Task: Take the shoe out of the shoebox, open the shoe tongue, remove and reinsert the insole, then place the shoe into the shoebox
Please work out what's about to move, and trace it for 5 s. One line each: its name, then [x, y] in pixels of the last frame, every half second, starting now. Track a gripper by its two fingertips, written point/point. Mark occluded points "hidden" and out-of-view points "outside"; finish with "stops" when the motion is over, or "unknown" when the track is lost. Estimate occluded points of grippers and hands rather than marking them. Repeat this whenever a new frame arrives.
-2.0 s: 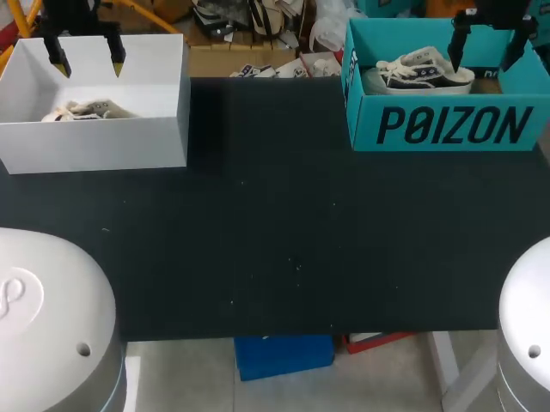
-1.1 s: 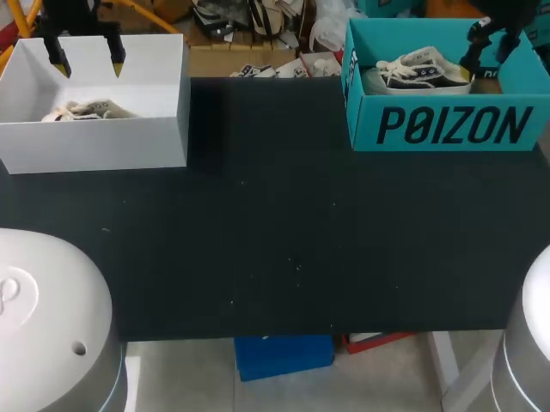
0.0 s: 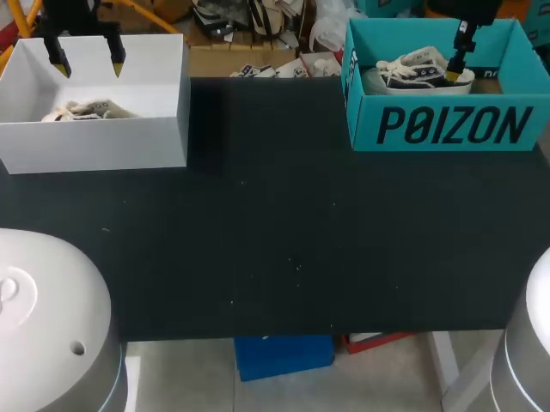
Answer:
black and white canvas shoe: [418, 76] [418, 76] [418, 76] [418, 76] [418, 76] [418, 76] [418, 76] [418, 75] [428, 58] [442, 38] [426, 27]
robot's right gripper: [449, 79]/[459, 51] [439, 77]/[443, 48] [424, 71]/[425, 54] [415, 70]/[415, 57] [421, 70]/[421, 61] [430, 80]/[430, 72] [427, 92]/[426, 84] [426, 88]/[426, 88] [432, 69]/[432, 69] [451, 47]/[451, 46] [448, 26]/[448, 25]

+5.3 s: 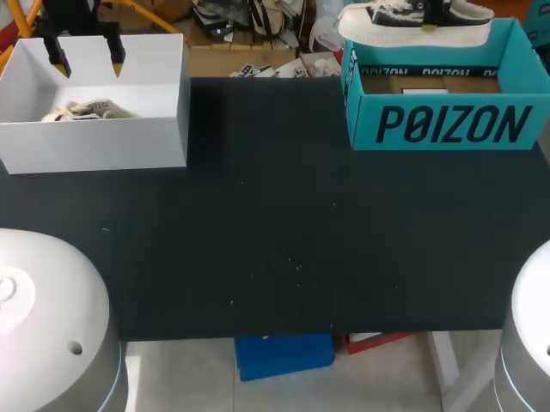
black and white canvas shoe: [416, 21] [359, 61] [323, 127] [311, 173] [303, 190] [298, 198] stops
robot's right gripper: [427, 29]/[427, 29] [367, 67]/[367, 66] [334, 139]/[334, 138] [323, 183]/[323, 182] [316, 199]/[316, 198] [309, 211]/[309, 210] [309, 217]/[309, 205] [330, 191]/[325, 157] [352, 179]/[344, 145] stops

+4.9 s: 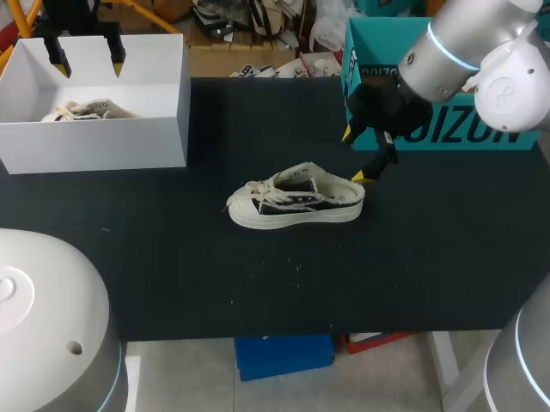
robot's left gripper: [70, 74]/[115, 74] [70, 74]/[115, 74] [70, 74]/[115, 74] [70, 74]/[115, 74] [70, 74]/[115, 74] [70, 74]/[115, 74] [70, 74]/[115, 74] [105, 80]/[152, 81] [132, 91]/[179, 95] [141, 95]/[188, 102] [183, 116]/[228, 123]
robot's right gripper: [354, 181]/[346, 146] [357, 182]/[351, 148] [358, 195]/[352, 163] [350, 208]/[346, 178] [340, 217]/[337, 188] [334, 222]/[330, 195] stops

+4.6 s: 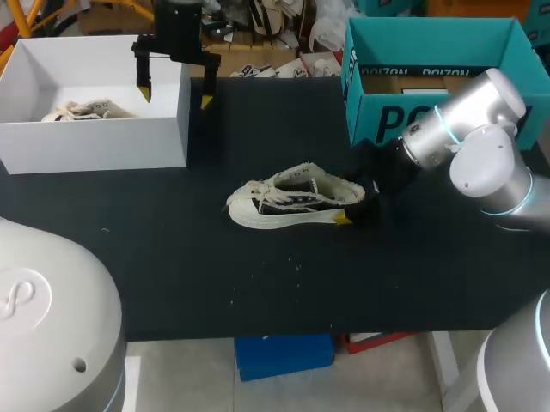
robot's left gripper: [149, 98]/[196, 105] [192, 120]/[237, 127] [210, 119]/[254, 129] [224, 121]/[268, 134] [253, 143]/[295, 156] [275, 160]/[315, 175] [284, 175]/[323, 190] [281, 178]/[320, 191] [270, 182]/[310, 194] [272, 180]/[311, 192] [284, 188]/[295, 192]

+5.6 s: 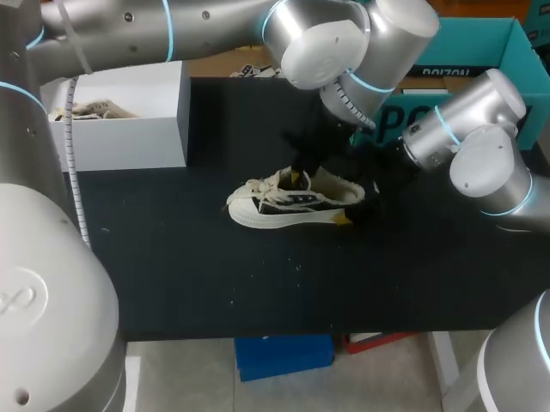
robot's left gripper: [294, 180]/[295, 180] [278, 172]/[278, 172] [260, 183]/[261, 183] [250, 196]/[251, 196] [238, 197]/[254, 199] [230, 164]/[271, 180] [261, 139]/[281, 154] [291, 153]/[291, 153] [289, 152]/[289, 152] [303, 157]/[303, 157] [302, 159]/[302, 159]

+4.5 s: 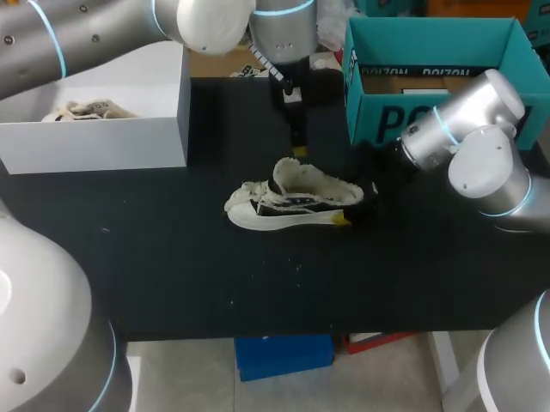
robot's left gripper: [303, 157]/[303, 157] [302, 159]/[302, 159] [307, 169]/[307, 169] [313, 182]/[313, 182] [314, 196]/[314, 196] [310, 205]/[310, 205] [313, 211]/[313, 211] [316, 217]/[316, 217] [316, 214]/[317, 220] [310, 211]/[311, 221] [305, 212]/[306, 222]

